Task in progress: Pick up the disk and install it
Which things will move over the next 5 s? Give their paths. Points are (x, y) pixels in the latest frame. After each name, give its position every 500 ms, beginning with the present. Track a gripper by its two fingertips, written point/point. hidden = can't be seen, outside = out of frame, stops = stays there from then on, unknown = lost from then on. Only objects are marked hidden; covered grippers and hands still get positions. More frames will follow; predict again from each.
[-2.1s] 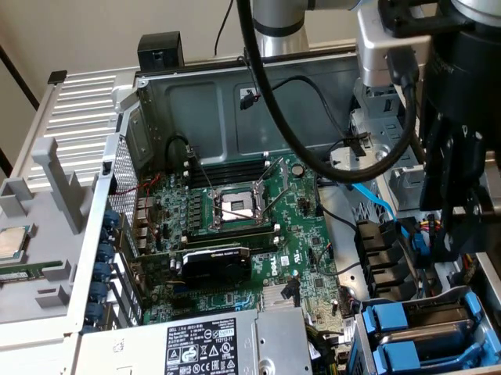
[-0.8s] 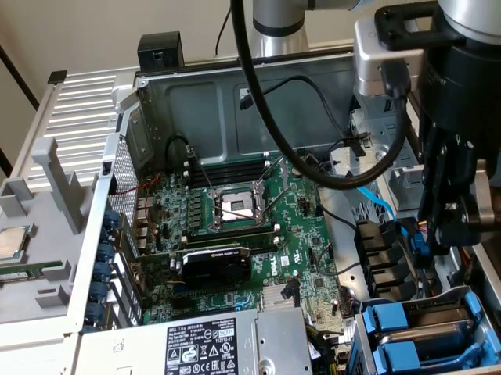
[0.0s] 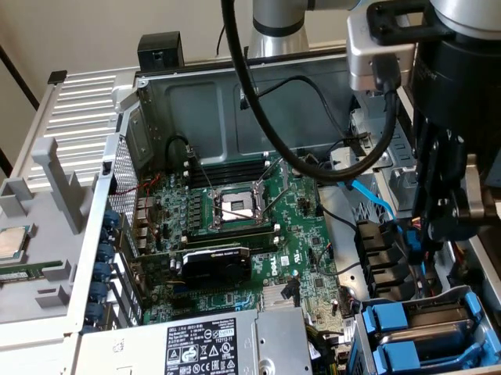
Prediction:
black robot gripper: (426, 248)/(416, 226) (423, 250)/(414, 227) (423, 253)/(414, 229) (425, 258)/(416, 233) (431, 261)/(421, 234) (432, 254)/(422, 230) (433, 254)/(422, 229) (433, 255)/(423, 230) (436, 259)/(425, 233) stops

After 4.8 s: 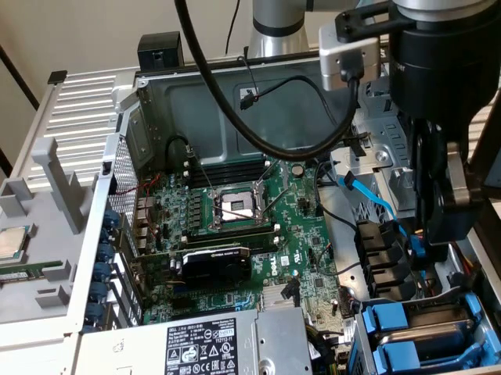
black robot gripper: (434, 259)/(423, 234) (435, 256)/(424, 231) (437, 248)/(426, 223) (439, 230)/(427, 205) (432, 227)/(421, 200) (430, 232)/(420, 205) (430, 236)/(420, 209) (430, 239)/(421, 213) (430, 244)/(422, 218) (432, 247)/(424, 221) (433, 248)/(424, 222)

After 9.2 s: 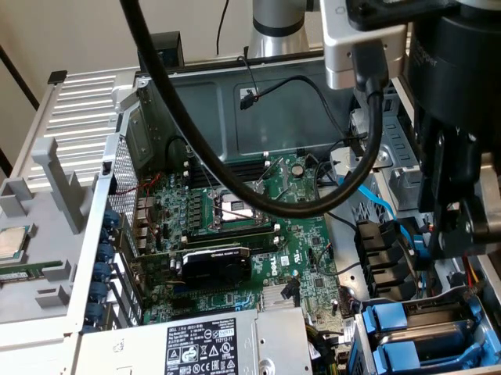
black robot gripper: (437, 255)/(427, 227) (437, 255)/(427, 227) (438, 254)/(427, 226) (438, 254)/(426, 225) (438, 253)/(426, 224) (442, 264)/(429, 234) (446, 279)/(431, 247) (451, 292)/(434, 259) (457, 303)/(439, 270) (462, 310)/(443, 277) (467, 315)/(447, 283)

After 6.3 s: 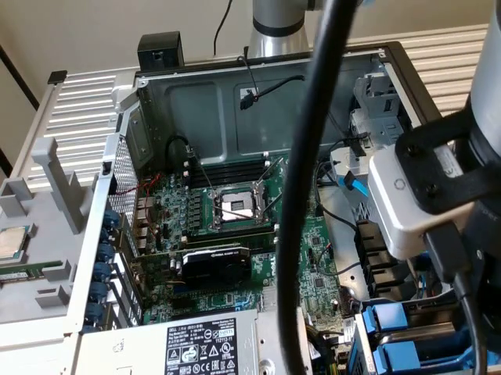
black robot gripper: (473, 328)/(452, 298) (474, 331)/(454, 302) (474, 332)/(455, 303) (474, 333)/(455, 304) (475, 334)/(455, 305) (475, 335)/(455, 306) (475, 336)/(455, 308) (475, 337)/(456, 309) (473, 334)/(454, 307) (470, 329)/(452, 302) (467, 324)/(450, 297)

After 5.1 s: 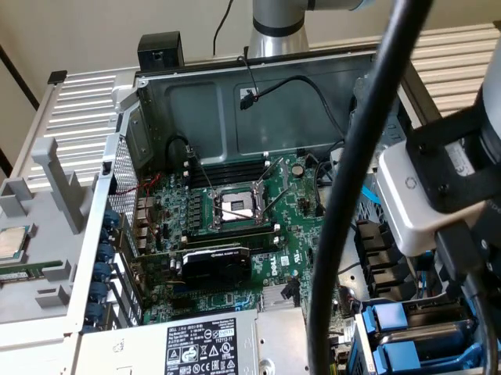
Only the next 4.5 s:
black robot gripper: (467, 323)/(449, 296) (457, 317)/(442, 291) (449, 312)/(436, 287) (442, 311)/(431, 286) (436, 309)/(426, 284) (429, 307)/(420, 283) stops

